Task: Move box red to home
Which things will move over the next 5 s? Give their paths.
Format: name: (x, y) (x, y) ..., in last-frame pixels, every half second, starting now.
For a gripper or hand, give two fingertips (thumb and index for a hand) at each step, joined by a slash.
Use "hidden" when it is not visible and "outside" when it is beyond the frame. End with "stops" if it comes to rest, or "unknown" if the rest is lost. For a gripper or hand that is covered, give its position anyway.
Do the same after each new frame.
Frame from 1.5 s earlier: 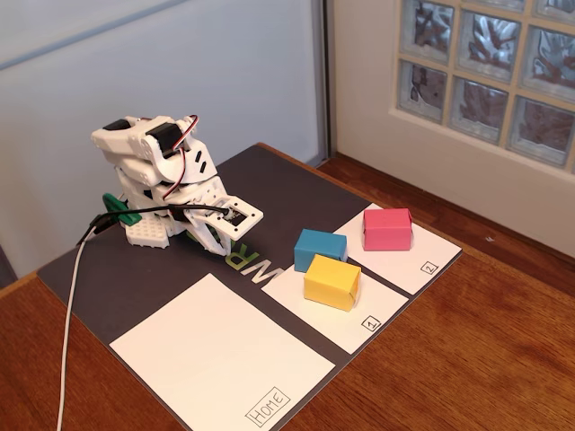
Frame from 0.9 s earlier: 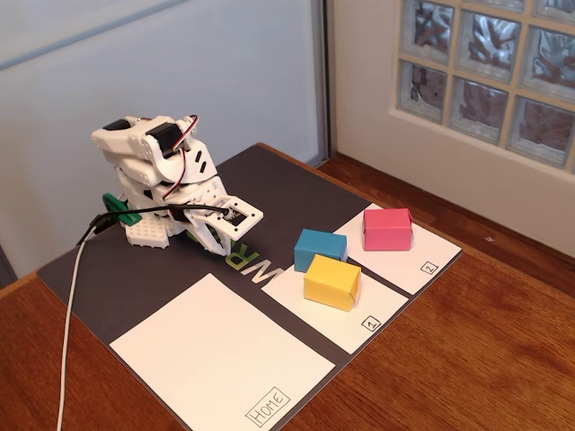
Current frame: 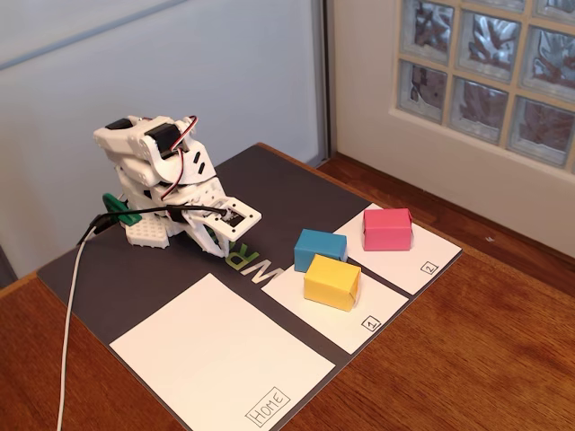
human hand: outside outside outside outside outside (0, 429)/(11, 410) (4, 429)/(32, 419) (1, 429)/(26, 429) (3, 429)/(27, 421) (6, 429)/(36, 415) (4, 429)/(38, 429)
gripper: (217, 257)/(217, 257) (225, 227)/(225, 227) (270, 195)/(270, 195) (325, 179)/(325, 179) (351, 190)/(350, 198) (378, 193)/(378, 193) (386, 196)/(386, 196) (386, 200)/(386, 200) (387, 204)/(385, 225) (385, 193)/(385, 221) (381, 206)/(380, 234)

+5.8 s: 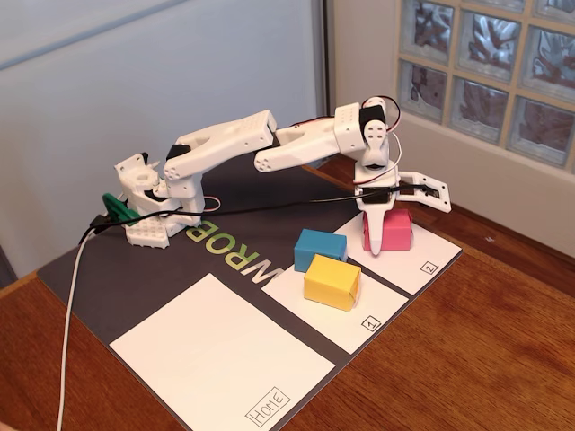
red box: (387, 229) (387, 229) (392, 219) (388, 189) (351, 164) (302, 168) (252, 193) (208, 226) (192, 276) (206, 326) (225, 355)
gripper: (374, 227)/(373, 254) (377, 232)/(376, 253) (377, 230)/(376, 248) (382, 196)/(381, 214) (343, 168)/(339, 185) (291, 179)/(280, 197) (251, 200)/(236, 218) (211, 227)/(189, 245) (190, 269)/(163, 286) (214, 327)/(188, 347) (233, 349)/(207, 368)

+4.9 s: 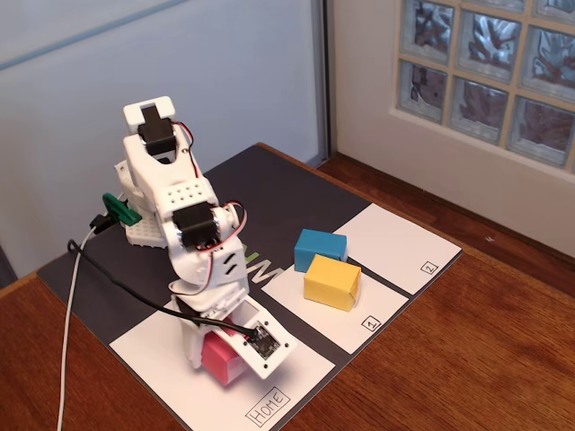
gripper: (230, 346)/(204, 366) (235, 357)/(209, 376) (237, 356)/(212, 375) (237, 350)/(199, 378) (235, 332)/(199, 355) (222, 294)/(218, 297) (204, 244)/(204, 244) (216, 227)/(216, 227) (229, 249)/(229, 249) (227, 255)/(227, 255) (221, 255)/(221, 255)

